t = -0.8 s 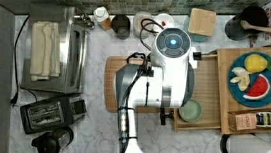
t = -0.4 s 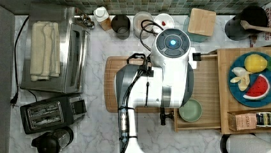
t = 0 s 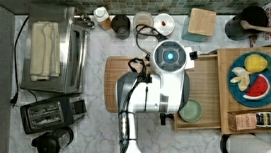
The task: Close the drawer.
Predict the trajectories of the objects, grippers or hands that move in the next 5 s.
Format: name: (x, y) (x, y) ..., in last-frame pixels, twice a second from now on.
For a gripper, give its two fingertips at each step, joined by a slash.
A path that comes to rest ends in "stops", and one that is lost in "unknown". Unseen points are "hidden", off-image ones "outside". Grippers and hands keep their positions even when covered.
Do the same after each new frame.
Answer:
wooden drawer with black handle: (195, 92) (195, 92) (195, 92) (195, 92) (195, 92) (195, 92) (195, 92) (202, 92) (217, 91) (227, 91) (232, 90)
small green bowl: (191, 110) (191, 110) (191, 110) (191, 110) (191, 110) (191, 110) (191, 110) (198, 110) (205, 109) hidden hidden
gripper: (162, 69)/(158, 67) (148, 84)/(145, 83) (137, 83)/(133, 83) (137, 86)/(134, 86) (141, 94)/(138, 94) (148, 92)/(144, 92) (153, 92)/(150, 93) (165, 94)/(162, 94) (180, 93)/(177, 93) (201, 93)/(198, 93) (204, 92)/(201, 92)

